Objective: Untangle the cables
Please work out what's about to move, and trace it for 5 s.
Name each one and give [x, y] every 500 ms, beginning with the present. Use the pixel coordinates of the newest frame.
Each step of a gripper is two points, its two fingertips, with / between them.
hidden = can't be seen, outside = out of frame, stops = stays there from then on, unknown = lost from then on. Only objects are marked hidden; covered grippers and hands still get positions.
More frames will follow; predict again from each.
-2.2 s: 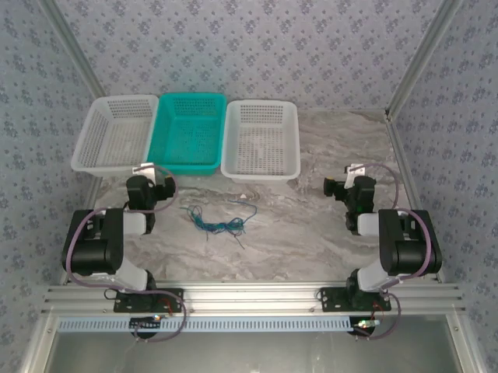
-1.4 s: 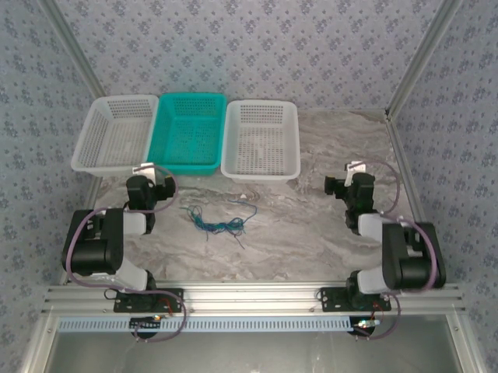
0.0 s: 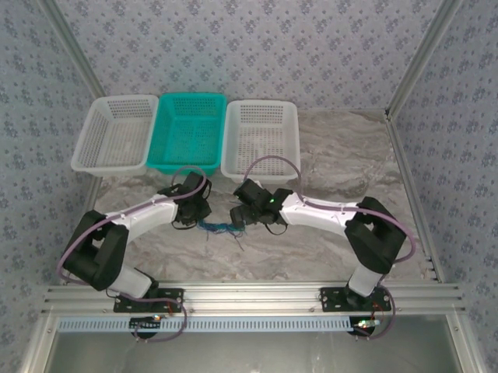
tangled cable bundle: [216, 225] [216, 225] [205, 226] [204, 226] [202, 226] [202, 226] [204, 228] [210, 225] [212, 225] [207, 226] [202, 227]
blue cable: [247, 214] [249, 217] [262, 227] [263, 181] [263, 136] [261, 147] stops
thin light blue cable: [229, 228] [230, 228] [219, 228] [217, 228] [216, 228] [216, 228] [218, 232] [221, 231] [220, 233] [218, 230] [225, 225]
robot's left gripper: [198, 214]/[202, 212] [199, 215]/[199, 215] [185, 213]/[185, 213] [177, 211]/[183, 208] [170, 203]/[187, 195] [176, 216]/[195, 207] [188, 221]/[194, 218] [197, 211]/[197, 211] [199, 210]/[199, 210] [198, 213]/[198, 213] [185, 218]/[185, 218]
robot's right gripper: [239, 217]/[265, 209] [253, 219]/[271, 218] [278, 217]/[279, 217] [291, 197]/[292, 198] [281, 131]/[281, 131] [266, 135]/[277, 134] [258, 152]/[274, 148] [238, 211]/[251, 203] [225, 233]/[230, 227] [228, 229]/[228, 229] [242, 213]/[243, 213]

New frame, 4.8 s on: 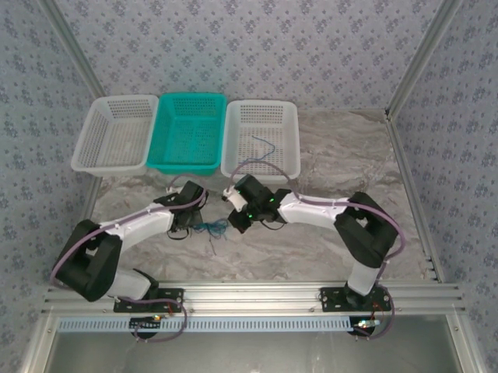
tangled cable bundle: [204, 226] [198, 228] [198, 228] [197, 226] [194, 224] [191, 223] [191, 223] [191, 223] [191, 224] [192, 216] [196, 200]
thin light blue cable: [217, 228] [236, 221] [235, 218] [241, 201] [253, 164] [265, 124] [266, 130] [268, 145] stops
robot's left gripper: [187, 218]/[187, 218] [177, 219]/[180, 218] [185, 203]/[196, 199] [202, 226]/[217, 223] [199, 223]/[208, 219] [186, 209]/[199, 203] [165, 224]/[178, 215] [161, 230]/[172, 219] [169, 224]/[173, 220] [176, 209]/[176, 209] [182, 192]/[182, 192]
robot's right gripper: [232, 220]/[232, 220] [255, 206]/[255, 206] [246, 198]/[246, 198] [246, 196]/[246, 196] [261, 177]/[262, 176] [277, 112]/[277, 112] [264, 132]/[271, 133] [257, 125]/[275, 122] [231, 187]/[245, 179] [230, 185]/[245, 179] [222, 198]/[234, 198]

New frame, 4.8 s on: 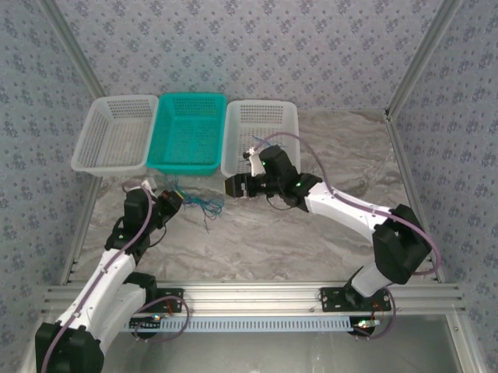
robot's left gripper: [179, 195]/[179, 195] [185, 192]/[185, 192] [184, 190]/[184, 190] [184, 190]/[184, 190] [182, 195]/[182, 195] [170, 199]/[170, 199] [176, 193]/[176, 193] stops
robot's right gripper: [225, 186]/[238, 184] [227, 192]/[231, 193] [228, 194]/[233, 195] [228, 197]/[229, 197] [233, 194]/[233, 194] [260, 185]/[261, 185] [227, 202]/[234, 202] [221, 196]/[226, 197] [227, 195]/[233, 196] [222, 193]/[225, 193] [225, 194]/[226, 194]

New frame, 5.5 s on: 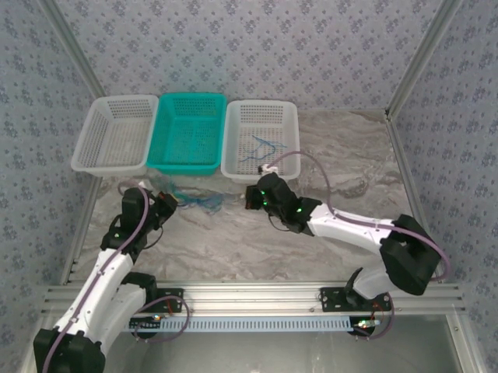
tangled cable bundle: [192, 199] [185, 204] [199, 186] [202, 177] [204, 177] [244, 186] [230, 189] [231, 189] [233, 190] [234, 190] [338, 171]
robot's left gripper: [174, 199]/[174, 199] [169, 203]/[169, 203] [179, 184]/[179, 184] [182, 175]/[182, 175] [183, 179]/[183, 179] [164, 182]/[176, 175] [217, 184]/[236, 194] [227, 182]/[229, 183] [232, 183]/[234, 184] [236, 179]/[238, 180] [220, 193]/[221, 194]
robot's right gripper: [249, 189]/[249, 189] [257, 191]/[258, 191] [235, 188]/[246, 189] [232, 175]/[234, 176] [237, 169]/[237, 169] [230, 166]/[230, 166] [227, 177]/[227, 177] [228, 172]/[228, 172] [250, 163]/[250, 163] [286, 157]/[286, 158] [345, 141]/[345, 142]

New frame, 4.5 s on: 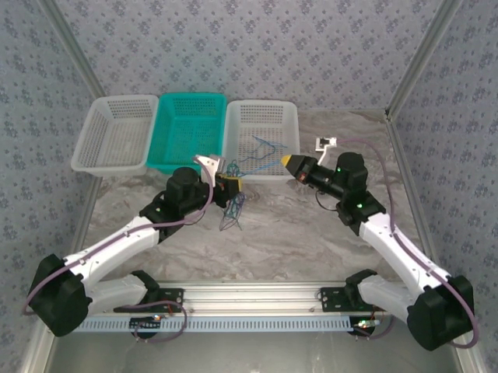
tangled cable bundle: [234, 190] [338, 171] [307, 165] [312, 166] [296, 170] [280, 174] [274, 170] [270, 169] [246, 181] [231, 190] [229, 188]
robot's left gripper: [236, 179]/[238, 180] [220, 193]/[221, 193] [219, 192]/[228, 194] [224, 178]/[241, 187] [255, 171]/[268, 182] [252, 163]/[270, 178] [278, 178]/[284, 186] [272, 183]/[273, 184] [259, 185]/[260, 186] [228, 205]/[229, 206] [228, 195]/[230, 196]
robot's right gripper: [285, 158]/[285, 158] [345, 141]/[345, 142] [336, 132]/[336, 132] [307, 118]/[307, 118] [291, 120]/[291, 120] [277, 124]/[277, 124] [277, 124]/[277, 124] [322, 118]/[323, 119] [346, 137]/[346, 137] [359, 112]/[360, 112] [271, 168]/[285, 159]

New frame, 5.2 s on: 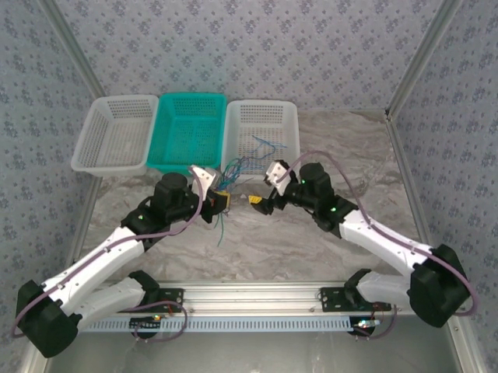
tangled cable bundle: [228, 186] [227, 187] [227, 186] [230, 183] [291, 146] [296, 154] [269, 171] [249, 206] [241, 220] [240, 211] [233, 195]
robot's left gripper: [228, 195]/[229, 196] [227, 197]/[229, 198] [227, 197]/[229, 198] [225, 191]/[227, 192] [210, 190]/[212, 191] [208, 193]/[215, 196] [191, 176]/[205, 183] [208, 198]/[222, 208] [213, 208]/[229, 216] [228, 206]/[228, 206] [210, 203]/[210, 203]
robot's right gripper: [251, 195]/[266, 169] [253, 169]/[260, 157] [245, 171]/[250, 162] [251, 158]/[252, 157] [322, 133]/[322, 134] [315, 126]/[316, 126] [272, 140]/[272, 139] [239, 186]/[240, 186] [233, 196]/[233, 196] [229, 194]/[230, 193] [264, 178]/[264, 178]

